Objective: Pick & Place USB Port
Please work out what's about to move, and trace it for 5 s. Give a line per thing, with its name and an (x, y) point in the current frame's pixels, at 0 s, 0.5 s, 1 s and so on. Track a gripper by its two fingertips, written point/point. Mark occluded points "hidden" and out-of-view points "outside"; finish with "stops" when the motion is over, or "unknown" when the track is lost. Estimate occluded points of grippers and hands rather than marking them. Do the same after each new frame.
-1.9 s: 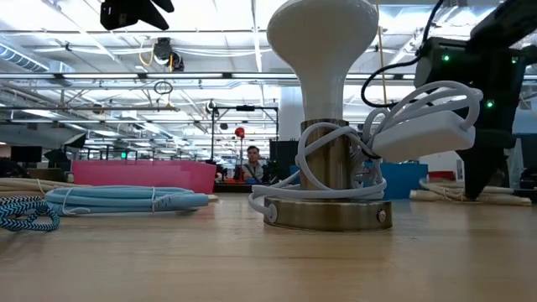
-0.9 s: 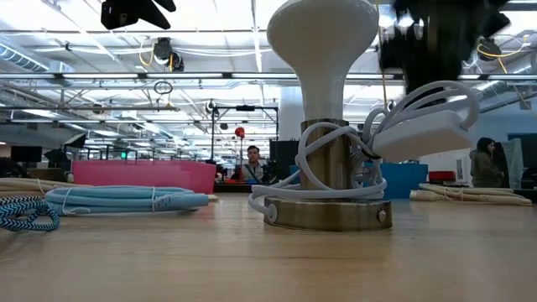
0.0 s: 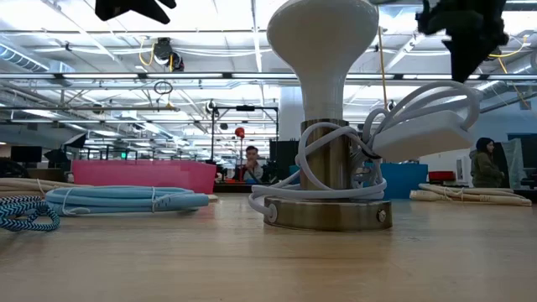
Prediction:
beige coiled cable: (470, 194) (470, 194) (470, 194) (470, 194) (470, 194) (473, 194) (416, 84) (355, 120) hidden hidden hidden
robot's left gripper: (170, 21)/(175, 6) (168, 18)/(173, 4) (165, 14)/outside (164, 12)/outside (163, 11)/outside (163, 11)/outside (162, 11)/outside (164, 13)/outside (150, 0)/outside stops
robot's right gripper: (465, 90)/(465, 90) (482, 142)/(486, 142) (472, 172)/(482, 171) (457, 179)/(466, 177) (470, 208)/(481, 206) (480, 211)/(483, 211) (392, 81)/(394, 82) (328, 121)/(330, 121) (338, 150)/(338, 150) (354, 176)/(354, 176) (347, 170)/(348, 165)

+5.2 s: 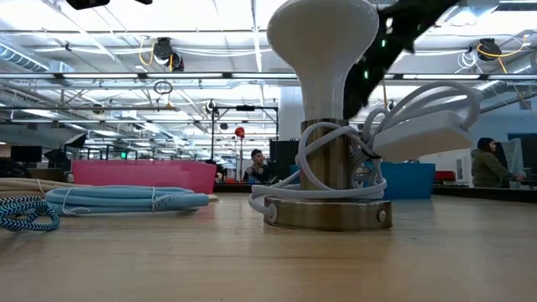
robot's left gripper: (151, 1)/outside (155, 3)/outside (160, 9)/outside (155, 4)/outside (154, 4)/outside (153, 3)/outside (153, 3)/outside (160, 6)/outside outside outside outside
robot's right gripper: (327, 133)/(332, 129) (354, 95)/(354, 96) (357, 157)/(357, 157) (343, 175)/(343, 175) (331, 172)/(331, 172) (334, 172)/(334, 172) (334, 160)/(334, 160) (391, 9)/(391, 9) outside outside outside

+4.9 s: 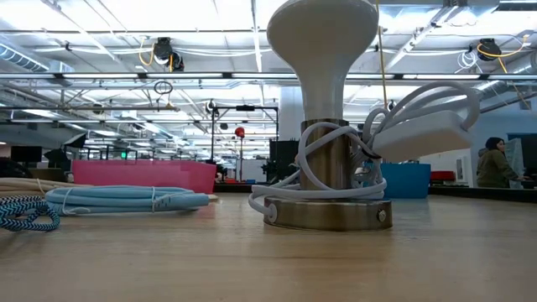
light blue coiled cable: hidden hidden hidden hidden hidden hidden hidden (497, 96) (385, 78) (357, 123) (360, 152)
robot's right gripper: outside outside outside outside outside outside outside (527, 95)/(527, 96) (395, 79)/(396, 79) (374, 129)/(374, 129) (378, 148)/(379, 148)

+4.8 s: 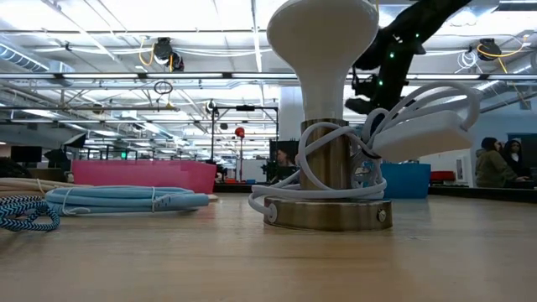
light blue coiled cable: (359, 146) (361, 161) hidden hidden hidden hidden hidden hidden hidden hidden hidden
robot's right gripper: (376, 140)/(377, 140) (391, 160)/(392, 159) (389, 156)/(404, 151) (342, 62)/(356, 76) outside/(428, 10) outside outside outside outside outside outside

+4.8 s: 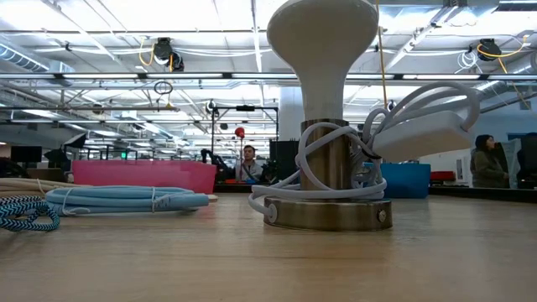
red braided cable: hidden hidden hidden (389, 23) hidden hidden hidden hidden hidden (206, 42) (159, 123)
robot's left gripper: outside outside outside outside outside outside outside outside outside (210, 55)/(210, 55) (172, 119)/(172, 119)
robot's right gripper: outside outside outside (432, 83)/(433, 84) outside outside outside outside outside outside outside

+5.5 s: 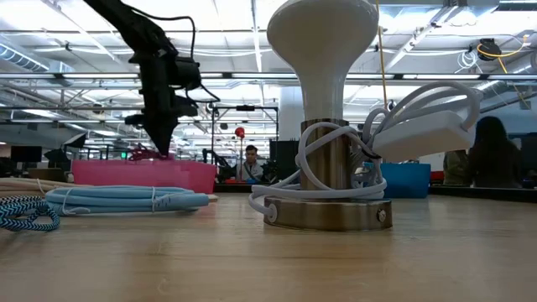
pink plastic bin: (143, 178) (143, 178) (143, 178) (143, 178) (137, 177) (133, 177) (135, 177) stops
robot's left gripper: (166, 155)/(166, 155) (168, 155)/(170, 155) (163, 151)/(171, 150) (161, 145)/(161, 145) (120, 183)/(120, 183) (171, 122)/(171, 122) (107, 156)/(107, 156) (122, 193)/(122, 193) (144, 187)/(144, 187) (123, 96)/(123, 95) (41, 118)/(39, 115)

